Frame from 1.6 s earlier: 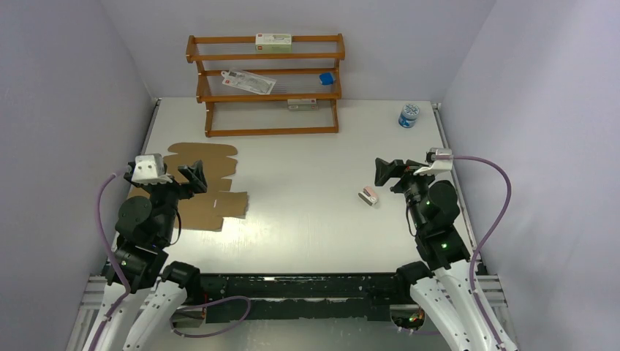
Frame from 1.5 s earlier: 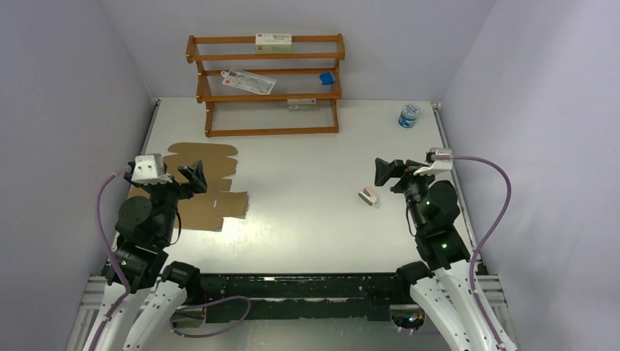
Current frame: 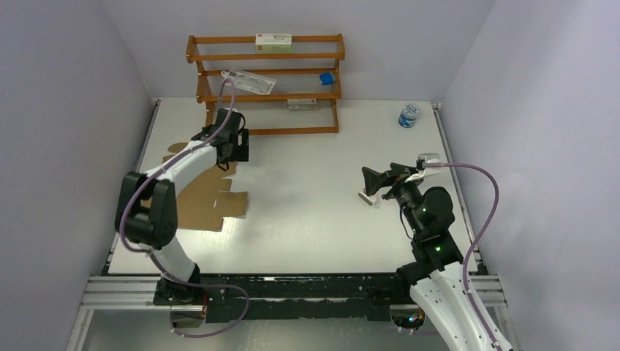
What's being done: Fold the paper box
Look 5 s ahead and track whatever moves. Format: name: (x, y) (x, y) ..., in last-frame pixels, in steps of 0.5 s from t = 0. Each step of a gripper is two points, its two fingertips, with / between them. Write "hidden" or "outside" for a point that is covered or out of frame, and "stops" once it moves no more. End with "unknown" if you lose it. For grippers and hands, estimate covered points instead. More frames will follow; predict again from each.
brown cardboard box blank: (192, 188) (190, 188) (189, 188) (188, 188) (188, 188) (187, 188) (185, 188) (211, 193) (260, 201) (277, 208) (277, 208)
robot's left gripper: (215, 156)/(241, 157) (222, 159)/(239, 166) (224, 160)/(235, 167) (236, 167)/(236, 168) (235, 166)/(242, 173) (225, 162)/(230, 167) (227, 166)/(227, 166) (245, 170)/(245, 170) (303, 199)/(303, 199) (314, 207)/(318, 219) (305, 207)/(320, 227)
robot's right gripper: (364, 166)/(391, 163) (363, 167)/(390, 163) (362, 167)/(388, 163) (363, 167)/(389, 163) (363, 168)/(388, 163) (361, 168)/(387, 163) (361, 168)/(386, 162) (361, 168)/(386, 162) (363, 166)/(389, 161) (368, 160)/(395, 158) (347, 166)/(371, 163)

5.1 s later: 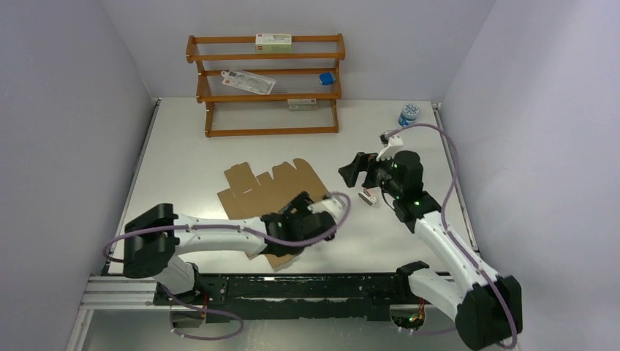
brown cardboard box blank: (277, 208) (277, 208) (277, 208) (280, 206) (286, 201) (290, 198) (290, 198) (290, 198) (290, 198) (293, 202) (299, 208)
robot's left gripper: (295, 205)/(312, 222) (235, 208)/(262, 210) (217, 221)/(243, 213) (230, 207)/(255, 202) (245, 181)/(269, 180) (258, 160)/(282, 160) (237, 182)/(262, 177) (222, 216)/(247, 206) (228, 241)/(245, 231) (235, 230)/(245, 225) (237, 206)/(251, 201)
robot's right gripper: (340, 169)/(363, 166) (321, 184)/(339, 182) (311, 189)/(328, 186) (314, 198)/(331, 195) (314, 229)/(332, 224) (321, 208)/(343, 203) (330, 197)/(352, 196) (351, 183)/(374, 187) (326, 178)/(345, 178) (326, 195)/(343, 194) (325, 225)/(344, 224)

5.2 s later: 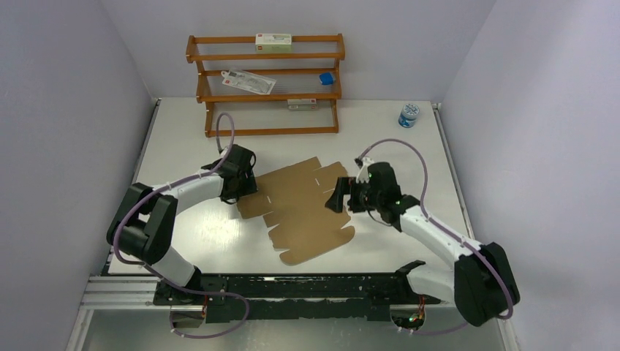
robot's left gripper: (233, 196)/(252, 191) (231, 195)/(252, 188) (234, 207)/(255, 201) (243, 193)/(263, 189) (237, 179)/(260, 175) (249, 167)/(267, 163) (256, 173)/(268, 169) (262, 172)/(269, 169) (265, 171)/(267, 171) (267, 169)/(267, 169) (273, 167)/(273, 167)
robot's right gripper: (327, 204)/(347, 203) (332, 165)/(352, 166) (328, 172)/(346, 174) (332, 186)/(349, 187) (342, 174)/(365, 176) (328, 163)/(345, 164) (326, 168)/(338, 169) (325, 166)/(335, 167) stops

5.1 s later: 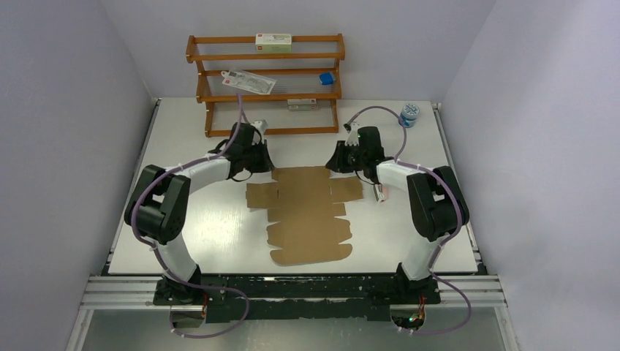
robot's left gripper: (274, 168)/(274, 168) (275, 167)/(275, 167) (270, 162)/(270, 162) (269, 158)/(269, 158) (272, 157)/(272, 157) (273, 160)/(274, 161) (259, 163)/(275, 167) (242, 193)/(261, 192) (257, 191)/(272, 192) (264, 193)/(275, 194) (266, 191)/(274, 192)
robot's right gripper: (326, 166)/(329, 166) (320, 170)/(325, 169) (310, 156)/(327, 149) (298, 156)/(312, 142) (297, 169)/(304, 160) (303, 169)/(305, 167) (305, 173)/(306, 171) (306, 172)/(307, 170) (305, 170)/(306, 168) (304, 168)/(305, 166) (304, 173)/(305, 171)

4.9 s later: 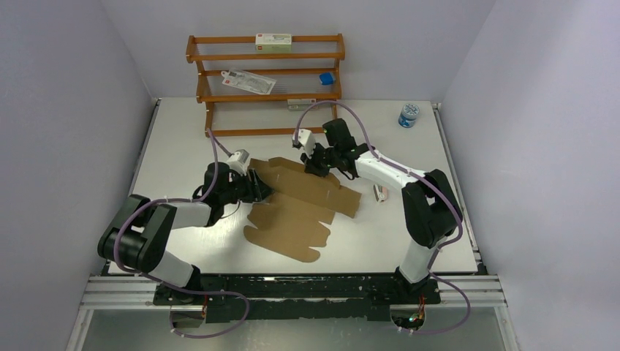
robot's left gripper: (266, 190)/(274, 190) (268, 193)/(276, 193) (270, 195)/(279, 195) (244, 172)/(259, 173) (236, 169)/(249, 168) (249, 167)/(253, 168) (255, 173)/(255, 173) (266, 179)/(266, 179) (273, 192)/(273, 192) (270, 199)/(270, 199) (270, 197)/(270, 197)

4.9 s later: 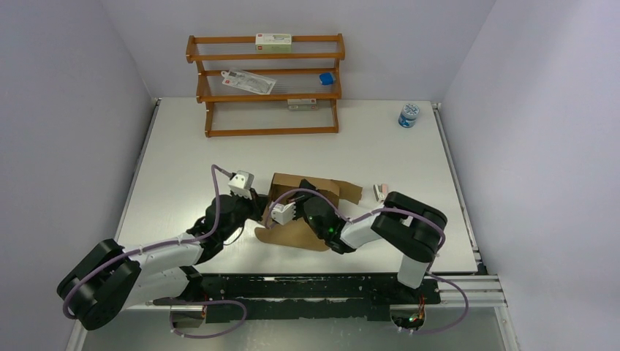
robot's left gripper: (270, 197)/(270, 197) (267, 198)/(267, 198) (265, 198)/(265, 198) (263, 198)/(263, 198) (263, 198)/(263, 198) (264, 198)/(264, 198) (269, 198)/(270, 198) (275, 201)/(280, 203) (262, 185)/(279, 191) (226, 167)/(242, 167) (244, 172)/(257, 174)
robot's right gripper: (301, 181)/(301, 181) (301, 186)/(302, 181) (297, 194)/(299, 181) (295, 188)/(299, 174) (299, 186)/(302, 174) (301, 191)/(303, 185) stops

